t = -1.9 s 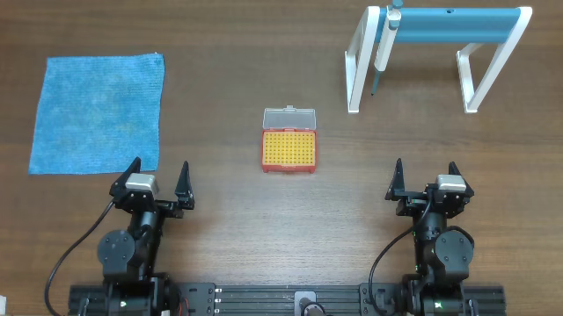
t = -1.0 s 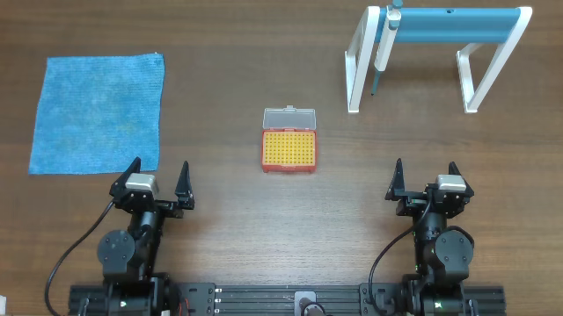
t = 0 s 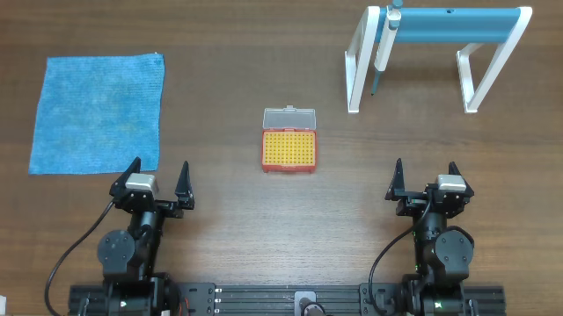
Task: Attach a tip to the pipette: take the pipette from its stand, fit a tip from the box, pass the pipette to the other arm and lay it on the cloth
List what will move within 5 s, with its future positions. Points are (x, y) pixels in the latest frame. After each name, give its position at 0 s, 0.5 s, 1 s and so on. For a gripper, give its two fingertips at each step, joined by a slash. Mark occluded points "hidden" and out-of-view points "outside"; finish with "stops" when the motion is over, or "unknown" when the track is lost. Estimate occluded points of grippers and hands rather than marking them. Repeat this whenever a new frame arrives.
white and blue pipette: (386, 42) (386, 42) (386, 42) (386, 42) (386, 42) (388, 41) (394, 38) (400, 35) (358, 64) (284, 114) (281, 113)
right gripper: (399, 158)/(452, 162) (399, 158)/(452, 162) (400, 158)/(452, 162) (383, 95)/(434, 98) (376, 63)/(424, 65) (378, 53)/(420, 55) (383, 47)/(416, 49) (388, 40)/(412, 43) (345, 70)/(366, 69) (269, 123)/(292, 117) (267, 119)/(289, 113)

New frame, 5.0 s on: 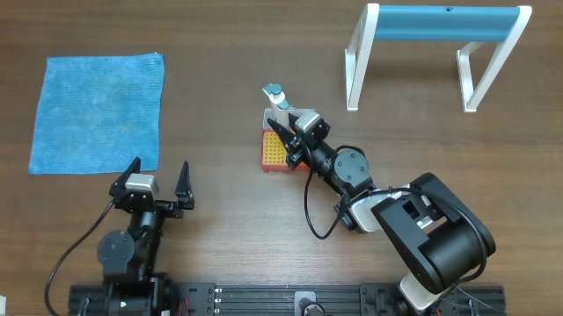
white and blue pipette: (281, 113) (281, 113) (281, 113) (283, 114) (283, 114) (283, 114) (281, 114) (281, 114) (286, 113) (298, 136) (304, 153)
yellow pipette tip: hidden hidden hidden hidden hidden hidden hidden hidden hidden (324, 212) (311, 225)
left gripper: (138, 158)/(186, 162) (138, 158)/(186, 162) (138, 158)/(186, 162) (138, 158)/(186, 162) (138, 158)/(186, 162) (138, 158)/(186, 162) (138, 158)/(186, 162) (138, 158)/(186, 162) (138, 158)/(186, 162) (138, 158)/(186, 162) (168, 162)/(191, 163)
right gripper: (267, 119)/(289, 113) (267, 118)/(289, 112) (267, 118)/(289, 112) (269, 120)/(290, 114) (269, 121)/(290, 115) (269, 121)/(290, 115) (267, 120)/(289, 114) (268, 120)/(289, 114) (270, 122)/(294, 113) (284, 147)/(307, 137) (289, 164)/(304, 160)

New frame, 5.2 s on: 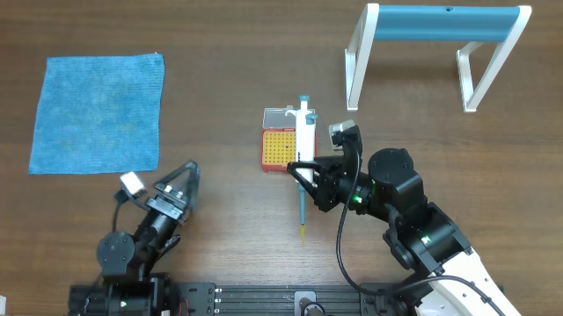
white and blue pipette: (304, 154) (283, 164) (282, 167) (220, 169) (107, 136) (81, 94) (90, 99) (90, 101) stops
yellow pipette tip: (303, 233) (293, 248) (292, 254) (242, 250) (169, 237) hidden hidden hidden hidden (80, 162) (80, 162)
left gripper: (188, 165)/(195, 164) (224, 159)/(220, 146) (286, 149)/(291, 145) (228, 148)/(234, 144) (107, 121)/(118, 117) (74, 74)/(89, 75) (85, 106)/(105, 105) (85, 170)/(119, 163) (86, 233)/(132, 221) (91, 233)/(145, 223) (104, 157)/(158, 156)
right gripper: (288, 165)/(296, 164) (268, 179)/(275, 176) (268, 183)/(275, 180) (286, 179)/(292, 175) (318, 164)/(322, 161) (323, 160)/(327, 157) (332, 166)/(343, 164) (356, 183)/(382, 182) (380, 200)/(422, 200) (394, 211)/(445, 212) (395, 212)/(445, 212)

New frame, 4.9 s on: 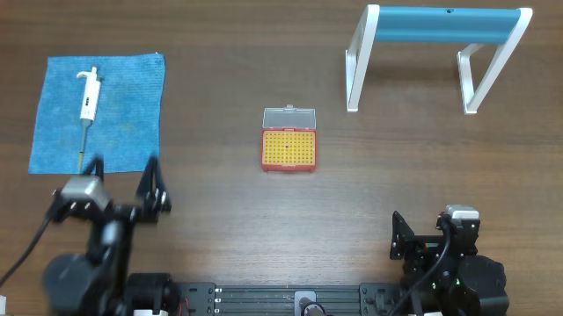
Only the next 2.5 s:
left gripper: (99, 156)/(155, 155) (125, 159)/(173, 157) (135, 161)/(180, 158) stops
right gripper: (395, 212)/(445, 212) (395, 212)/(445, 212) (398, 206)/(449, 207) (398, 177)/(447, 177) (396, 161)/(444, 159) (396, 161)/(444, 159)

